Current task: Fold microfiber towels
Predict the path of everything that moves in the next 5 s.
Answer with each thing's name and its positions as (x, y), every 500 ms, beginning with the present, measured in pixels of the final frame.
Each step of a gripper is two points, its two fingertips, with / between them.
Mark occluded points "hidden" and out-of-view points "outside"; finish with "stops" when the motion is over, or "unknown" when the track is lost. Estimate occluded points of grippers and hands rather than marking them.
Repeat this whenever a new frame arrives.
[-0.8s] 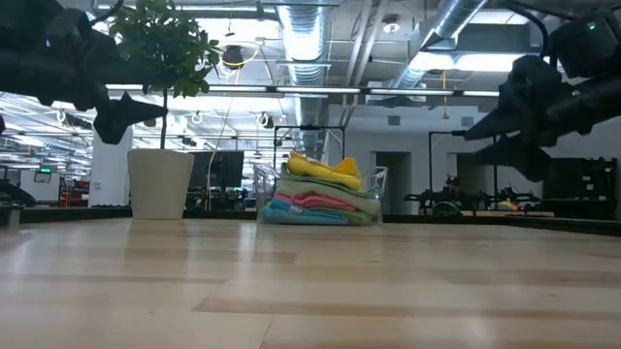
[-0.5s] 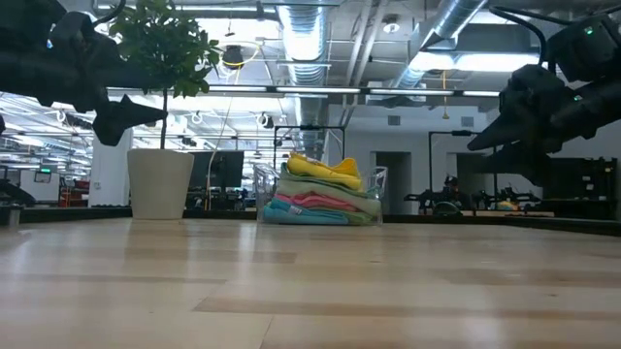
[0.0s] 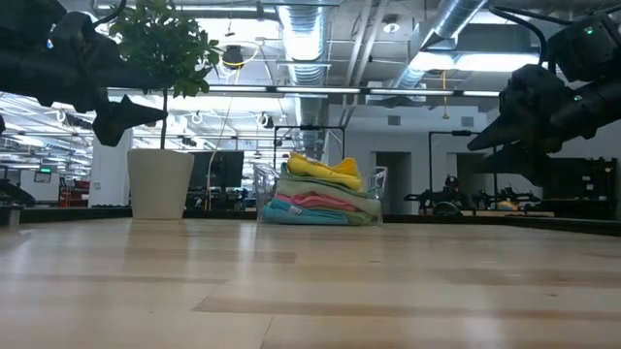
robot's left gripper: (167, 116)/(162, 88) (167, 116)/(161, 89) (165, 113)/(157, 85) (163, 112)/(153, 82) (164, 116)/(156, 87) (166, 130)/(162, 105) stops

